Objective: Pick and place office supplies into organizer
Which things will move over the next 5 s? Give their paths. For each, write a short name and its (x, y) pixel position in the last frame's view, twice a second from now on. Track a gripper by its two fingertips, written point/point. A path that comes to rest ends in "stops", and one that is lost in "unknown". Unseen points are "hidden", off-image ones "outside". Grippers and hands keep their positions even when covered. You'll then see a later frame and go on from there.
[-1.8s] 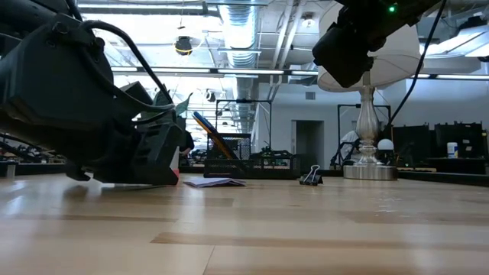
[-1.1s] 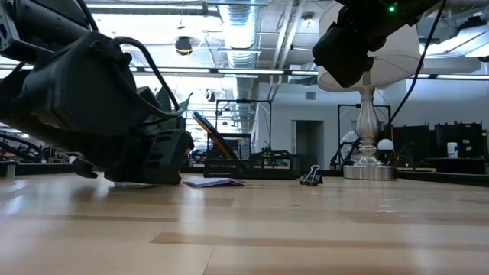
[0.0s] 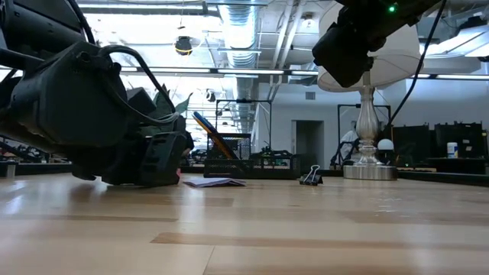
robot's left gripper: (162, 185)/(170, 187) (168, 181)/(176, 183) (169, 179)/(177, 181) (168, 168)/(176, 172) (164, 175)/(172, 179) (154, 175)/(172, 181) (160, 175)/(178, 181) (165, 174)/(182, 180) (176, 182)/(177, 182) (194, 143)/(195, 143) (204, 115)/(204, 116)
robot's right gripper: (316, 63)/(316, 63) (315, 66)/(315, 66) (314, 66)/(314, 66) (314, 66)/(314, 66) (318, 77)/(318, 76) (318, 75)/(318, 75) (317, 77)/(317, 77) (317, 77)/(317, 77) (317, 79)/(318, 79) (318, 81)/(318, 81) (319, 84)/(319, 83)

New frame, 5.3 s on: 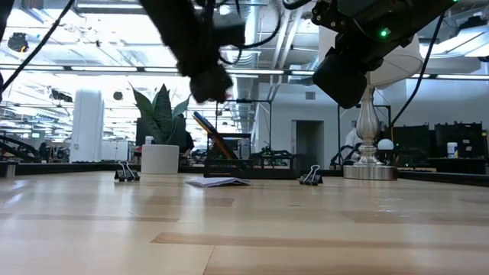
pink eraser: (226, 95) (245, 94) (238, 111) (234, 118) (231, 133) (231, 144) (231, 144) (231, 144) (224, 163) (219, 169) (216, 169)
black mesh desk organizer with pens: (251, 159) (251, 159) (251, 159) (251, 159) (251, 159) (251, 159) (251, 159) (251, 159) (251, 159) (245, 158) (238, 157)
robot's left gripper: (221, 98)/(221, 99) (246, 98)/(246, 99) (235, 113)/(235, 113) (231, 117)/(231, 117) (228, 139)/(228, 139) (231, 146)/(231, 146) (231, 146)/(231, 146) (230, 145)/(229, 146) (230, 145)/(229, 146) (213, 151)/(213, 152) (213, 118)/(212, 119)
robot's right gripper: (319, 84)/(319, 84) (322, 87)/(323, 87) (333, 99)/(333, 99) (344, 106)/(344, 105) (346, 107)/(346, 107) (346, 110)/(346, 110) stops

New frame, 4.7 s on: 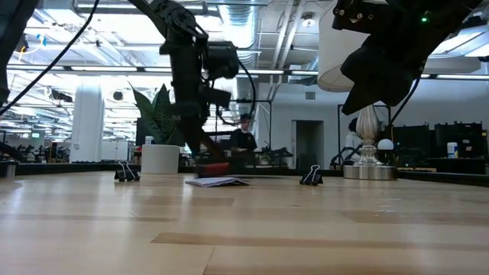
robot's left gripper: (196, 152)/(195, 152) (224, 85)/(223, 85) (208, 23)/(211, 24) outside/(161, 1) (123, 7)/(124, 8) (117, 24)/(118, 26) stops
robot's right gripper: (346, 113)/(346, 113) (345, 112)/(345, 112) (368, 118)/(368, 118) (358, 122)/(358, 122) (353, 114)/(353, 114) (317, 111)/(317, 111) (320, 126)/(321, 127) (317, 129)/(325, 135) (308, 153)/(317, 159) (308, 169)/(317, 173) (310, 171)/(313, 172)

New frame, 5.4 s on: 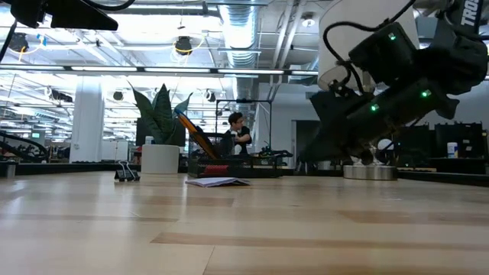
black binder clip: (306, 167) (255, 122) (241, 108) (225, 108) (218, 122) (216, 133) hidden hidden hidden hidden hidden
robot's left gripper: (118, 24)/(119, 26) (118, 26)/(119, 28) (118, 26)/(119, 28) (118, 26)/(119, 28) (118, 27)/(119, 28) (118, 27)/(119, 28) (118, 27)/(119, 28) (122, 61)/(124, 60) (121, 95)/(124, 93) (130, 112)/(137, 108) (131, 124)/(139, 115)
robot's right gripper: (300, 160)/(300, 161) (247, 110)/(247, 110) (234, 98)/(234, 98) (225, 93)/(225, 93) (207, 123)/(207, 123) (215, 129)/(215, 129) (216, 131)/(218, 132) (238, 144)/(239, 144) (247, 137)/(249, 134) (270, 159)/(272, 156) (270, 166)/(273, 163)

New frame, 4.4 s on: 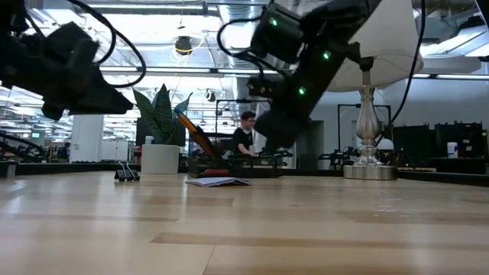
black binder clip: (127, 173) (127, 173) (127, 173) (127, 173) (127, 173) (127, 173) (141, 161) (155, 148) (185, 131) (200, 125) (210, 123)
robot's left gripper: (129, 110)/(134, 107) (131, 122)/(139, 114) (123, 135)/(133, 128) (123, 161)/(133, 155) (125, 163)/(136, 157) (128, 168)/(139, 162) (139, 161)/(139, 160) (160, 141)/(160, 141) (194, 124)/(194, 124) (213, 113)/(213, 113) (216, 114)/(216, 114)
robot's right gripper: (266, 153)/(268, 151) (271, 165)/(274, 163) stops

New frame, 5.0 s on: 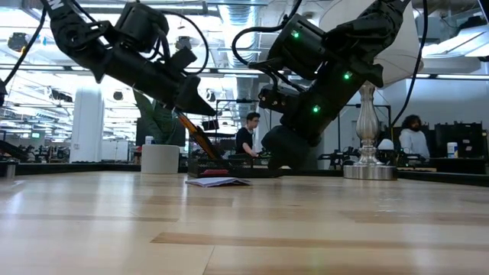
black binder clip: (210, 123) (210, 124) (211, 125) (210, 149) (210, 161) stops
robot's left gripper: (216, 114)/(216, 114) (216, 116)/(216, 116) (215, 117)/(215, 117) (217, 115)/(217, 115) (217, 113)/(218, 114) (228, 98)/(229, 99) (219, 104)/(220, 103) (211, 117)/(211, 118) (207, 108)/(208, 109) (154, 8)/(153, 7) (141, 13)/(141, 11)
robot's right gripper: (270, 168)/(272, 165) (270, 168)/(272, 165) (270, 168)/(272, 165) (270, 168)/(272, 165) (270, 168)/(272, 165) (261, 161)/(263, 157) (260, 173)/(258, 168) (258, 173)/(253, 162) (251, 164)/(249, 148) (251, 165)/(250, 150) (239, 187)/(235, 166)

